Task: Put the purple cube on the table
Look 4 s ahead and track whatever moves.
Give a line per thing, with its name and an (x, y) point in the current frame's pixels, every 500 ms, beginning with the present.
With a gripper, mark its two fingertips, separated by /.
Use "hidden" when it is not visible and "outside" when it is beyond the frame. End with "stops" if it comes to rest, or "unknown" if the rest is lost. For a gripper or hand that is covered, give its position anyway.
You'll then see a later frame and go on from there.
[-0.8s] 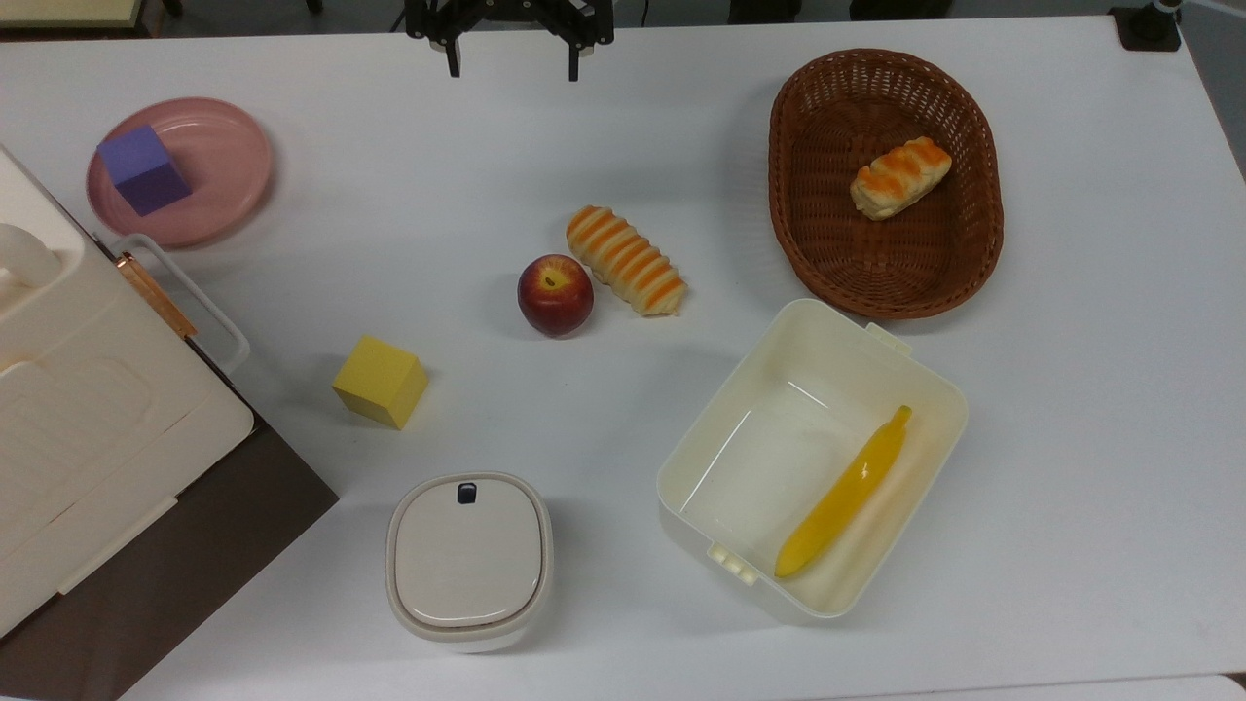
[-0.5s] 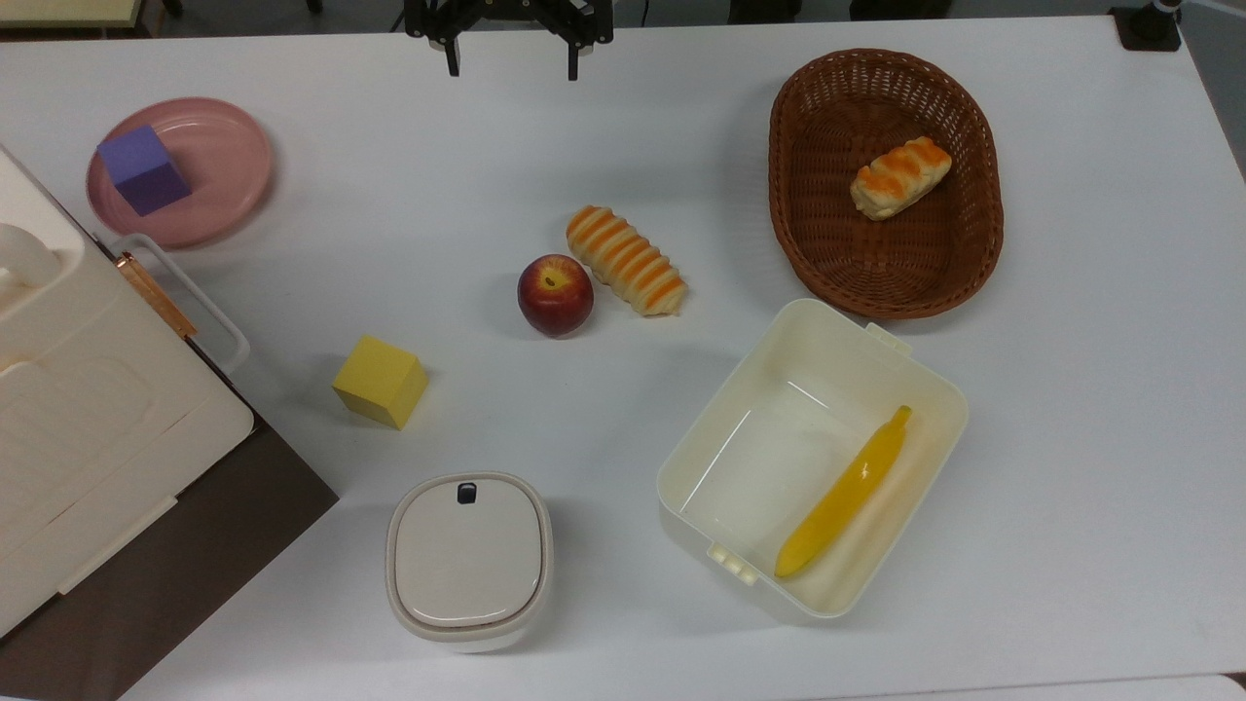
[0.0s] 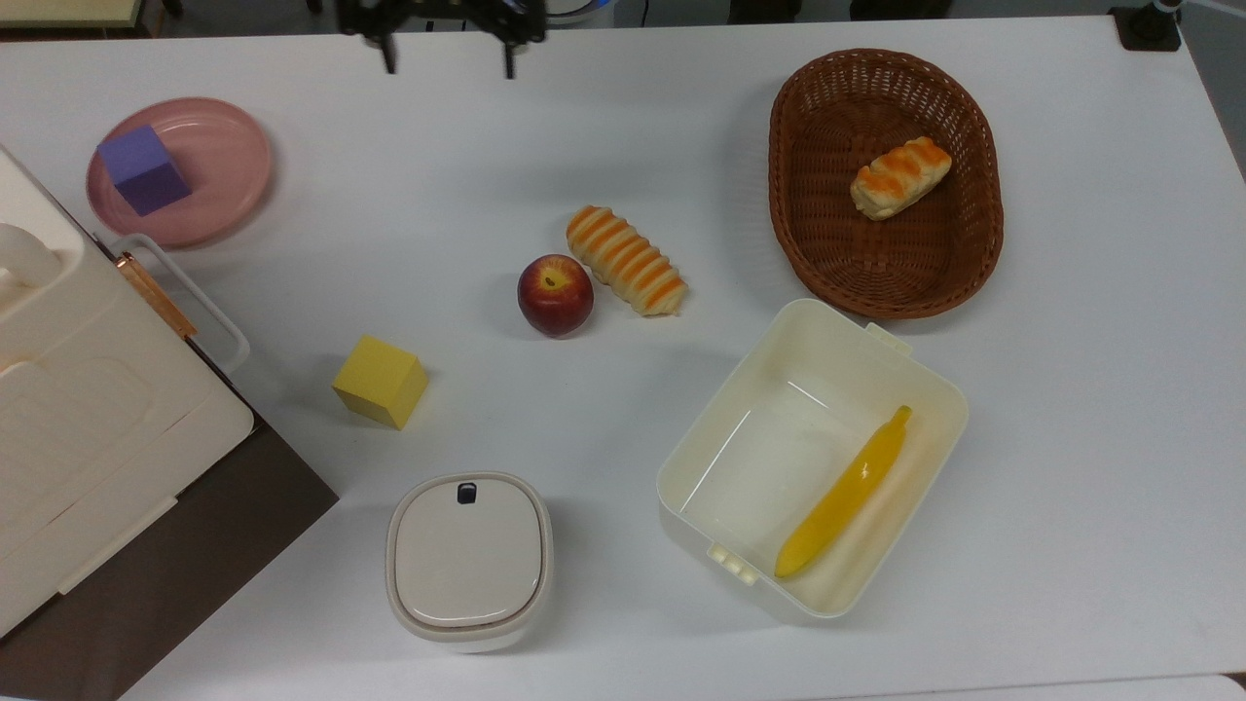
purple cube: (144, 171) (144, 171) (144, 171) (144, 171) (145, 171) (148, 163) (209, 176) (402, 269) (449, 294)
gripper: (398, 65)/(505, 70) (199, 45)/(307, 46) (88, 81)/(189, 76) (69, 134)/(160, 119) (102, 173)/(186, 156) (120, 174)/(172, 164) (187, 184)/(242, 175) (344, 239)/(427, 230) (437, 212)/(533, 206)

